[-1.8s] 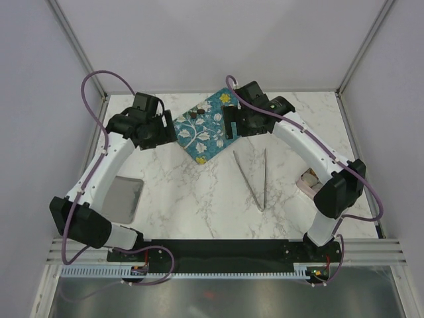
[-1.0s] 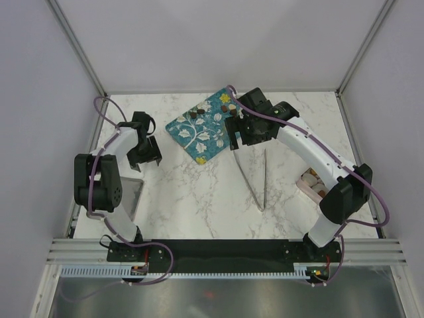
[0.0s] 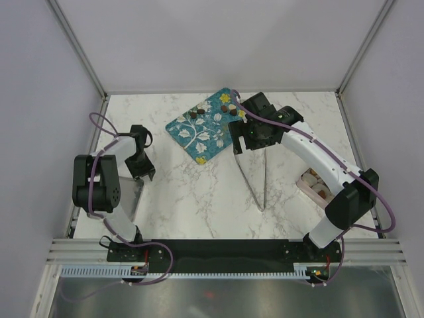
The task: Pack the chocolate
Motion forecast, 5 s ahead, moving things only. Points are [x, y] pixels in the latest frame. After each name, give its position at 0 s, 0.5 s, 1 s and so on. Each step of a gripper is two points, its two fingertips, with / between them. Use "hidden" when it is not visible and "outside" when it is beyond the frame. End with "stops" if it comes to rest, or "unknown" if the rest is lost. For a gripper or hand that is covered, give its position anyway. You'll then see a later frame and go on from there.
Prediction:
pink tin lid with rabbit picture: [122, 199] [129, 184] [148, 169] [170, 168] [187, 173] [194, 173] [196, 173] [190, 173] [181, 156] [188, 120] [225, 93]
robot's left gripper: [142, 184]/[150, 180] [149, 172]/[149, 172] [165, 148]/[165, 148] [178, 148]/[178, 148] [192, 159]/[192, 159] [202, 157]/[202, 157] [205, 158]/[205, 158] [204, 146]/[204, 146] [197, 129]/[200, 127] [160, 89]/[168, 80] [186, 109]/[194, 101]
robot's right gripper: [235, 152]/[257, 147] [225, 136]/[246, 133] [200, 110]/[217, 113] [195, 109]/[204, 108] [200, 127]/[200, 114] [214, 141]/[207, 123] [207, 157]/[198, 140] [204, 159]/[203, 157] [195, 149]/[194, 148] [202, 111]/[202, 111] [242, 85]/[242, 85]

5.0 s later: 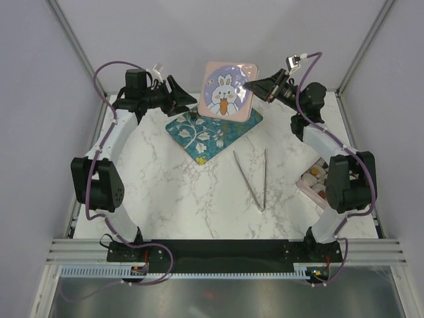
pink tin lid with rabbit picture: [228, 91] [240, 99] [243, 102] [264, 117] [292, 145] [300, 146] [290, 139] [277, 133] [277, 133] [284, 139] [285, 136]
pink tin box of chocolates: [328, 183] [328, 183] [328, 183] [328, 183] [328, 183] [328, 183] [328, 183] [328, 183] [320, 173] [309, 156] [302, 160]
robot's left gripper: [188, 108]/[195, 101] [217, 101]/[221, 96] [220, 100]/[224, 96] [246, 111]/[246, 110] [279, 142]/[279, 142] [283, 138]/[283, 138] [274, 145]/[275, 144] [261, 130]/[261, 130] [261, 131]/[261, 130] [268, 136]/[269, 135] [269, 133]/[269, 133]
robot's right gripper: [245, 85]/[245, 86] [256, 94]/[256, 95] [260, 94]/[260, 94] [277, 103]/[282, 109] [328, 129]/[341, 145] [349, 160]/[362, 175] [356, 173]/[365, 185] [354, 185]/[361, 196] [343, 177]/[345, 180] [330, 165]/[330, 165] [325, 164]/[325, 165]

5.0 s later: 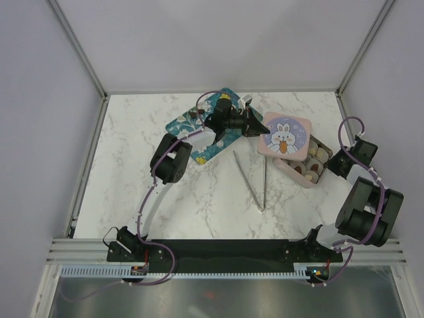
pink tin lid with rabbit picture: [285, 136] [283, 129] [282, 134] [283, 133] [282, 130] [286, 138] [292, 144] [295, 152] [297, 155] [299, 158] [299, 161]
pink tin box of chocolates: [303, 160] [298, 166] stops
robot's left gripper: [269, 133]/[269, 133] [267, 126]/[268, 126] [266, 133]/[266, 132] [268, 131]/[268, 131] [266, 132]/[267, 129] [249, 126]/[253, 117] [255, 130]/[261, 123] [264, 137]/[270, 132] [268, 145]/[273, 140] [270, 146]/[275, 142] [271, 146]/[276, 142]
robot's right gripper: [325, 164]/[325, 164] [318, 164]/[327, 170] [320, 129]/[330, 137] [291, 123]/[295, 129] [292, 119]/[292, 120] [295, 128]/[295, 130] [305, 134]/[306, 136] [306, 144]/[306, 145] [310, 145]/[310, 147] [311, 149]/[311, 151] [314, 153]/[314, 158]

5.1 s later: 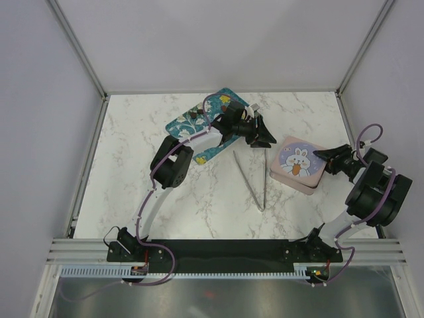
robot's left gripper: [271, 146]/[276, 142] [273, 148]/[277, 144] [272, 150]/[277, 147] [275, 150]/[279, 148] [281, 153]/[284, 151] [284, 156]/[287, 154] [277, 152]/[282, 149] [277, 155]/[282, 152] [278, 155]/[281, 154] [278, 155]/[281, 154] [276, 152]/[282, 149]
robot's right gripper: [315, 152]/[315, 158] [321, 151]/[323, 158] [329, 152]/[333, 161] [329, 153]/[335, 163] [323, 157]/[330, 168] [323, 163]/[327, 169] [323, 164]/[327, 168] [323, 162]/[325, 166] [322, 163]/[324, 166] [323, 160]/[325, 164] [331, 156]/[335, 164]

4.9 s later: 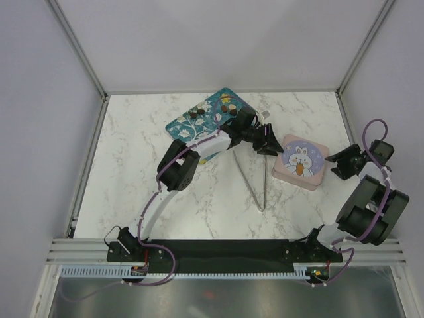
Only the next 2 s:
robot's left gripper: [277, 154]/[283, 151] [260, 141]/[273, 134] [243, 147]/[257, 144] [235, 140]/[251, 140] [230, 144]/[246, 144]
robot's right gripper: [327, 158]/[332, 168] [304, 137]/[304, 137] [284, 146]/[284, 146] [288, 137]/[288, 137] [294, 163]/[294, 163]

